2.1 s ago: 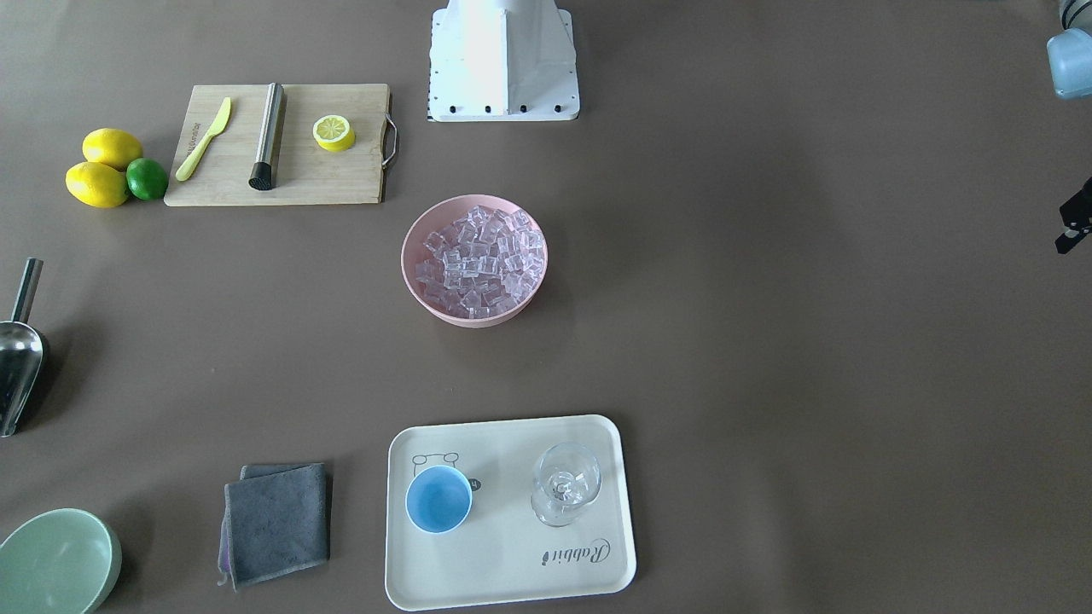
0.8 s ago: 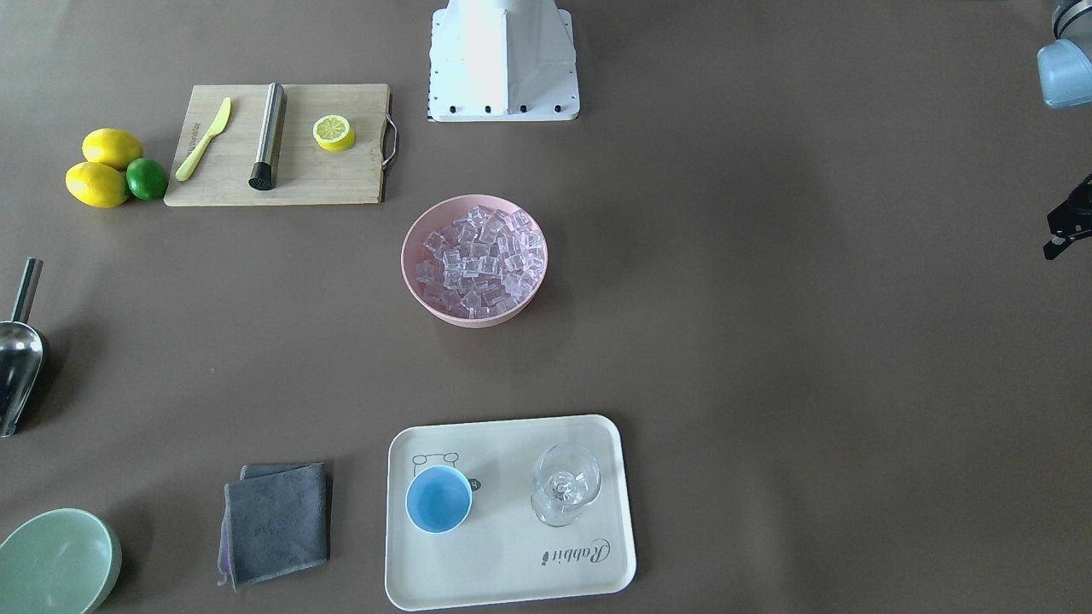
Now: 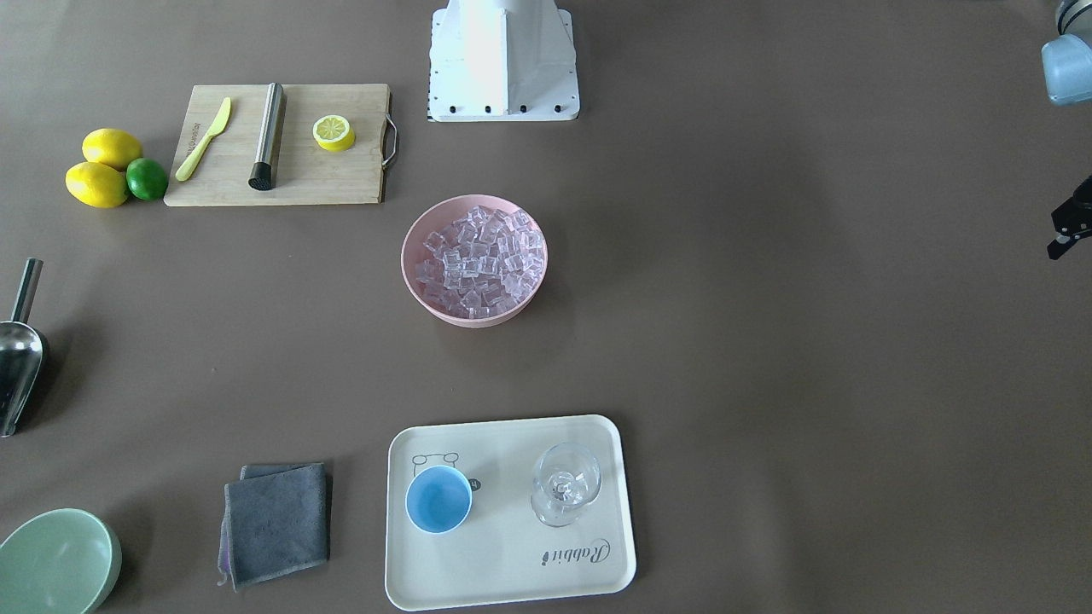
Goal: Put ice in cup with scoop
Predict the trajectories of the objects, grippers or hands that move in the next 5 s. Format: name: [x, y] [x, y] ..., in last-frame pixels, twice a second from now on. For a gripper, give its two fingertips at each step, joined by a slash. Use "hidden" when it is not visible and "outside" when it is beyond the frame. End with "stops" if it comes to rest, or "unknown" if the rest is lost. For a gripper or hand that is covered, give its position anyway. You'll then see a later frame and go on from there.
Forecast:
metal scoop: [15, 351] [15, 351] [15, 351] [15, 351] [15, 351] [18, 349] [31, 340] [52, 328] [68, 312] [168, 285] [265, 259]
robot's left gripper: outside/[1052, 245] [985, 271]/[914, 236] [856, 263]/[799, 215] [734, 261]/[701, 209] [668, 269]/[649, 217] [615, 270]/[609, 219] [591, 280]/[585, 229] [566, 296]/[559, 245] [558, 308]/[550, 257] [549, 300]/[543, 249] [552, 296]/[546, 245]
robot's right gripper: outside outside [36, 285]/outside [50, 297]/outside [58, 300]/[30, 297] [58, 290]/[35, 287] [64, 268]/[50, 269] [40, 254]/[23, 260] [35, 234]/[18, 243] [91, 222]/[75, 234] [179, 202]/[167, 215]

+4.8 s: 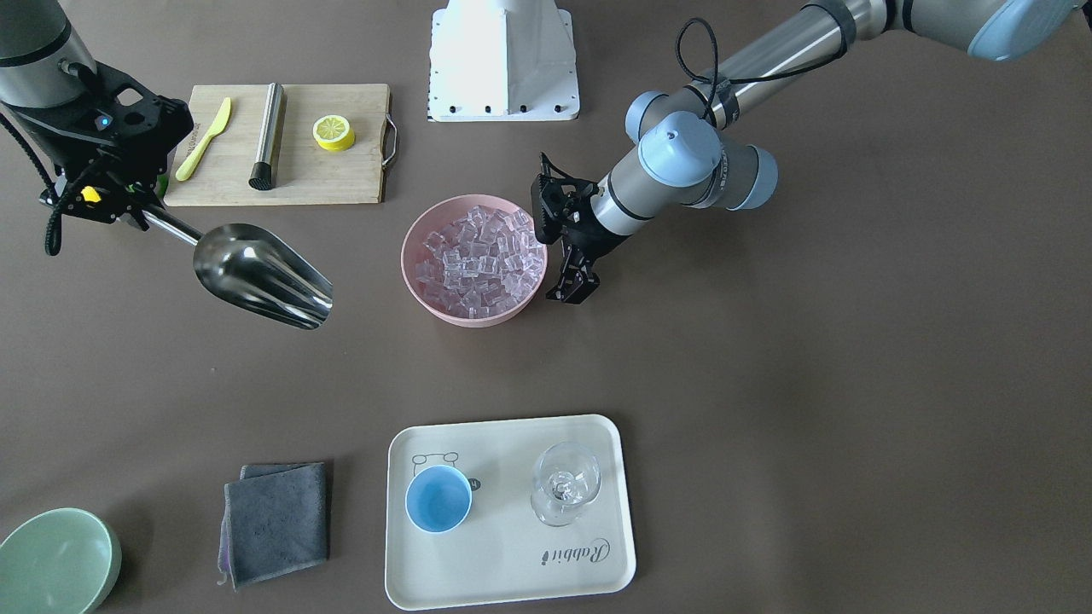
metal scoop: [247, 268] [290, 246] [331, 227] [354, 225] [377, 224] [395, 228] [409, 238] [422, 249] [426, 249] [432, 249] [437, 250]
clear ice cube: [497, 222] [497, 222] [497, 222] [497, 221] [497, 220] [497, 219] [498, 215] [500, 212] [502, 208] stops
small heap of clear ice cubes: [461, 268] [461, 268] [461, 268] [461, 268] [461, 268] [463, 268] [469, 269] [475, 269] [479, 267] [484, 265] [489, 264]
robot's right gripper: [148, 217]/[135, 230] [219, 187]/[210, 199] [250, 164]/[243, 177] [273, 149]/[268, 162] [303, 155]/[298, 169] [316, 176]/[313, 189] [341, 192]/[337, 204] [349, 206]/[346, 218] [342, 214]/[338, 225] [352, 219]/[348, 229] [358, 224]/[354, 235]

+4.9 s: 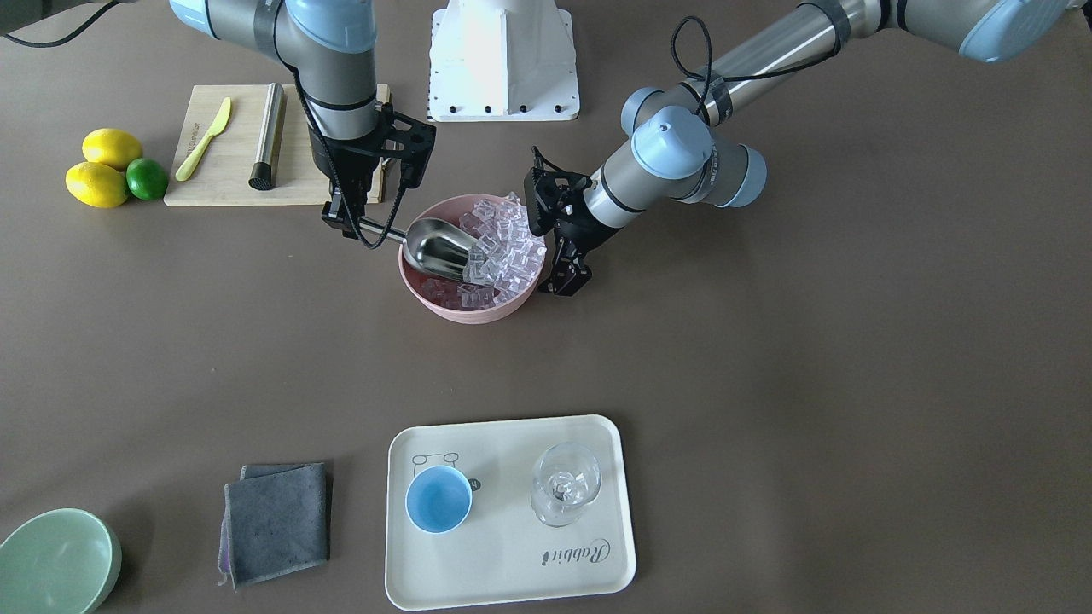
metal scoop: [437, 249] [442, 259] [444, 262] [447, 264] [447, 264] [430, 285] [413, 306] [401, 344] [394, 395] [386, 445] [384, 448]
clear ice cube: [524, 269] [529, 277] [536, 285] [546, 298] [602, 385] stops
small heap of clear ice cubes: [488, 263] [494, 272] [495, 276] [494, 280] [490, 281] [466, 306] [443, 330] [427, 369] [416, 417] [405, 466] [410, 476]
robot's left gripper: [542, 289]/[535, 239] [543, 290]/[536, 239] [544, 290]/[537, 240] [545, 291]/[537, 240] [546, 292]/[537, 241] [543, 292]/[534, 240] [545, 289]/[536, 238] [590, 282]/[575, 230] [667, 257]/[638, 204] [859, 253]/[794, 214] outside/[1087, 210]
robot's right gripper: [358, 224]/[354, 235] [362, 236]/[358, 247] [367, 237]/[362, 248] [374, 239]/[368, 250] [373, 235]/[366, 247] [373, 228]/[365, 240] [364, 240]/[353, 252] [329, 299]/[315, 309] [334, 352]/[320, 364] [315, 357]/[300, 370] [311, 362]/[296, 375]

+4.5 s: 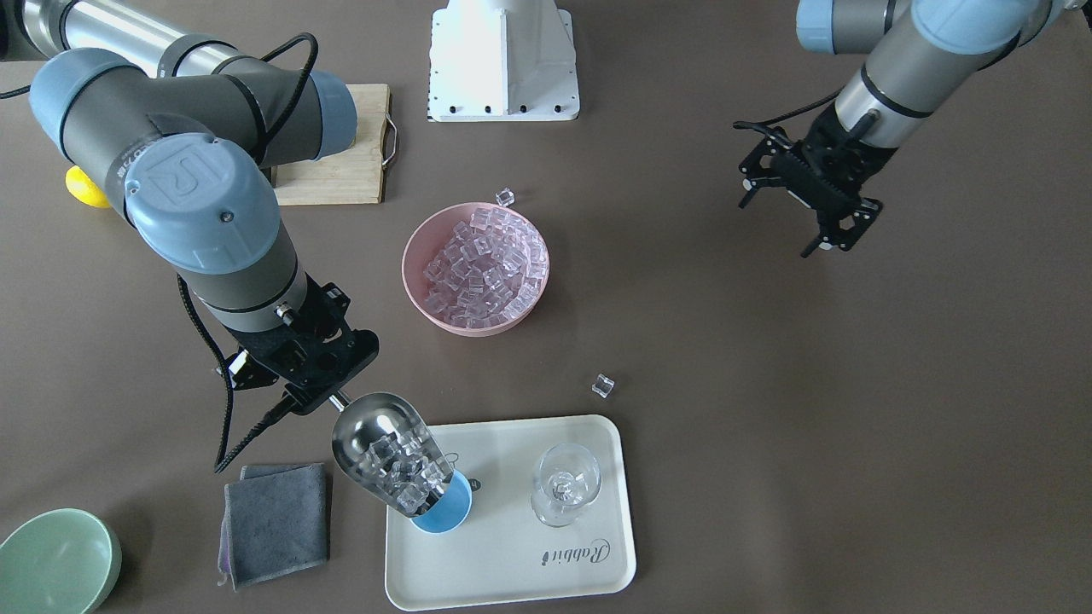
metal scoop: [386, 449] [384, 448] [382, 447] [351, 440] [262, 418] [173, 397] [110, 379] [48, 361] [4, 348] stops
small heap of clear ice cubes: [404, 469] [410, 476] [416, 483] [423, 490] [432, 498] [441, 506] stops
robot's left gripper: [880, 254]/[812, 217] outside outside outside outside outside outside outside outside outside outside
robot's right gripper: [314, 358]/[299, 370] [310, 362]/[295, 375] [304, 353]/[289, 366] [296, 347]/[281, 360] [210, 319]/[192, 331] [93, 282]/[74, 286] [40, 266]/[24, 266] [28, 275]/[13, 275] [29, 278]/[14, 278] [39, 279]/[7, 279] [42, 255]/outside

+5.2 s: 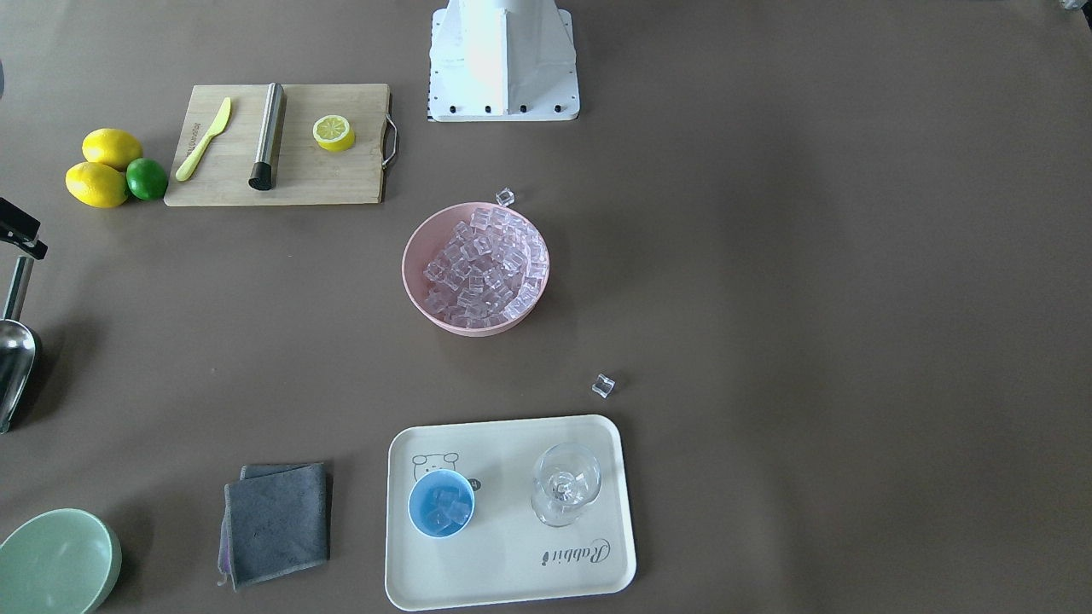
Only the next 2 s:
robot's right gripper: [11, 245]/outside outside outside outside outside

